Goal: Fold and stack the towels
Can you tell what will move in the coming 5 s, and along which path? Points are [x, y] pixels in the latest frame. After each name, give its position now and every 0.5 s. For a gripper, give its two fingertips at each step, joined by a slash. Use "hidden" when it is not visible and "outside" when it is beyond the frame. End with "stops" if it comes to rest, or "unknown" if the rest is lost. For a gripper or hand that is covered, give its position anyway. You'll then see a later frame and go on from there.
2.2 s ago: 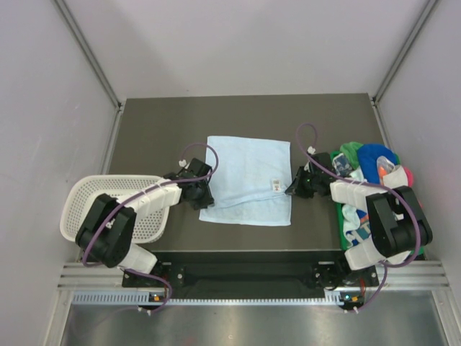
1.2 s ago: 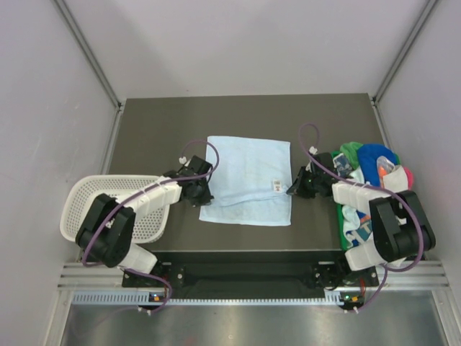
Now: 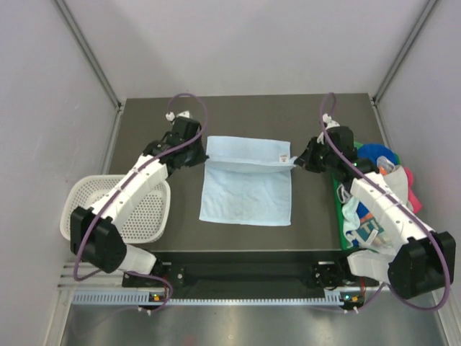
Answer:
light blue towel: [248, 180] [247, 168] [248, 161] [248, 163] [248, 166] [247, 169] [247, 177] [247, 182] stops
robot's left gripper: [204, 158]/[204, 158] [207, 109]/[207, 109] [206, 94]/[206, 94] [204, 96]/[204, 96] [201, 103]/[201, 103] [199, 109]/[199, 109] [199, 126]/[199, 126] [197, 138]/[197, 138] [198, 160]/[198, 160] [199, 191]/[199, 191] [201, 209]/[201, 209]
robot's right gripper: [297, 163]/[297, 163] [294, 109]/[294, 109] [298, 93]/[298, 93] [299, 109]/[299, 109] [300, 112]/[301, 112] [302, 122]/[302, 122] [300, 136]/[301, 136] [297, 152]/[297, 152] [295, 167]/[295, 167] [290, 195]/[290, 195] [291, 211]/[291, 211]

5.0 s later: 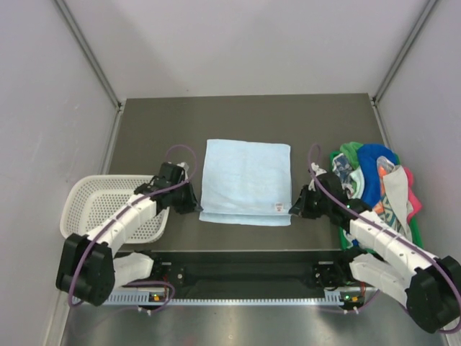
robot's left gripper: [201, 209]/[201, 209] [200, 218]/[201, 217] [201, 185]/[206, 183] [206, 158]/[214, 157] [203, 150]/[211, 150] [203, 143]/[211, 143] [208, 141]/[214, 140] [209, 138]/[215, 137] [209, 139]/[213, 138] [205, 139]/[209, 138] [208, 140]/[208, 140]
robot's right gripper: [291, 211]/[291, 211] [289, 220]/[292, 221] [289, 199]/[297, 201] [282, 162]/[293, 165] [284, 150]/[295, 153] [284, 147]/[294, 149] [287, 147]/[291, 148] [287, 144]/[287, 144] stops

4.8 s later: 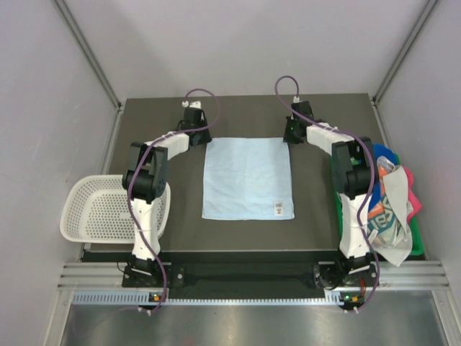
light blue towel: [248, 180] [248, 180] [248, 178] [249, 179] [249, 179] [249, 182] [249, 188] [249, 194] stops
robot's left gripper: [206, 139]/[210, 138] [209, 140]/[209, 140] [209, 135]/[209, 135] [210, 137]/[210, 137] [209, 137]/[209, 137] [207, 142]/[207, 142] [204, 170]/[204, 170] [202, 180]/[202, 180] [201, 185]/[201, 185] [200, 193]/[200, 193] [200, 199]/[200, 199]
robot's right gripper: [286, 141]/[286, 141] [286, 141]/[286, 141] [288, 140]/[288, 140] [288, 142]/[288, 142] [289, 141]/[289, 141] [293, 149]/[293, 149] [296, 175]/[296, 175] [298, 180]/[298, 180] [295, 194]/[295, 194] [295, 202]/[295, 202] [294, 202]/[295, 203]

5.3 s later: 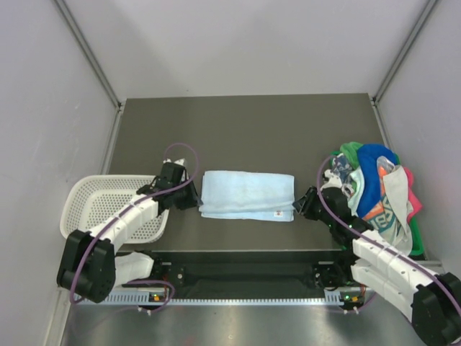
robot's left gripper: [198, 204]/[202, 203] [202, 193]/[205, 192] [207, 213]/[207, 213] [201, 201]/[208, 199] [198, 197]/[213, 193] [202, 199]/[216, 195] [195, 194]/[211, 190] [169, 147]/[187, 141] [150, 156]/[168, 151] [146, 157]/[165, 152] [142, 155]/[161, 150]
robot's right gripper: [294, 203]/[299, 204] [295, 196]/[299, 198] [287, 213]/[291, 215] [288, 214]/[292, 215] [292, 211]/[296, 213] [299, 210]/[303, 212] [278, 192]/[287, 193] [209, 187]/[227, 186] [199, 194]/[218, 193] [209, 195]/[217, 194] [216, 202]/[217, 202]

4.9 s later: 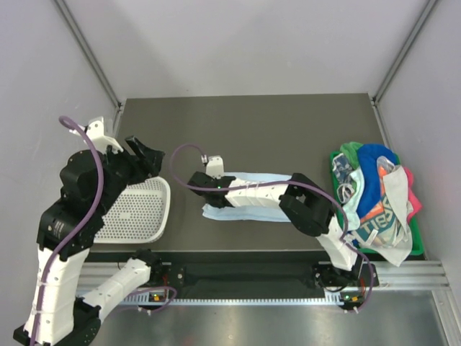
light blue towel: [249, 197] [235, 204] [183, 206] [160, 205] [140, 198] [133, 194] [129, 193] [129, 193] [129, 193] [124, 193] [118, 195]
robot's left gripper: [145, 156]/[163, 152] [140, 153]/[158, 148] [140, 157]/[158, 153] [126, 164]/[142, 162] [129, 168]/[144, 165] [135, 168]/[150, 166] stops
robot's right gripper: [215, 196]/[216, 196] [204, 204]/[206, 204] [152, 188]/[154, 188] [124, 186]/[125, 186] [103, 183]/[104, 183] [94, 182]/[95, 182] [90, 182]/[91, 182] [90, 181]/[90, 181] [89, 183]/[89, 183] [87, 179]/[88, 179] [87, 179]/[88, 179]

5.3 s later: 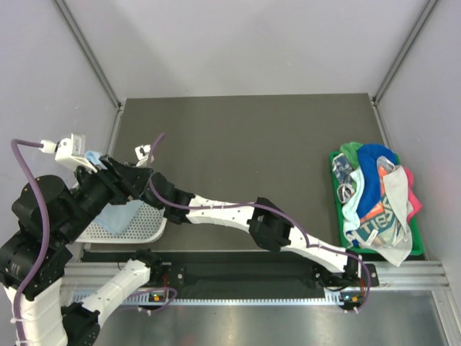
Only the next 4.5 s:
light blue towel: [114, 196] [121, 192] [132, 192] [127, 190] [135, 190] [125, 195] [132, 196] [145, 195] [145, 193] [140, 199]
robot's left gripper: [138, 169]/[153, 167] [138, 169]/[153, 167] [141, 169]/[155, 167] [140, 169]/[155, 167] [140, 167]/[155, 164] [137, 165]/[152, 163] [137, 163]/[153, 160] [139, 164]/[154, 161] [139, 162]/[154, 159] [135, 161]/[151, 158]
robot's right gripper: [91, 182]/[92, 182] [104, 183]/[105, 183] [110, 177]/[111, 177] [111, 178]/[112, 178] [121, 176]/[121, 176] [102, 176]/[102, 176] [118, 185]/[119, 185] [132, 178]/[133, 178] [132, 176]/[133, 176] [121, 182]/[122, 182]

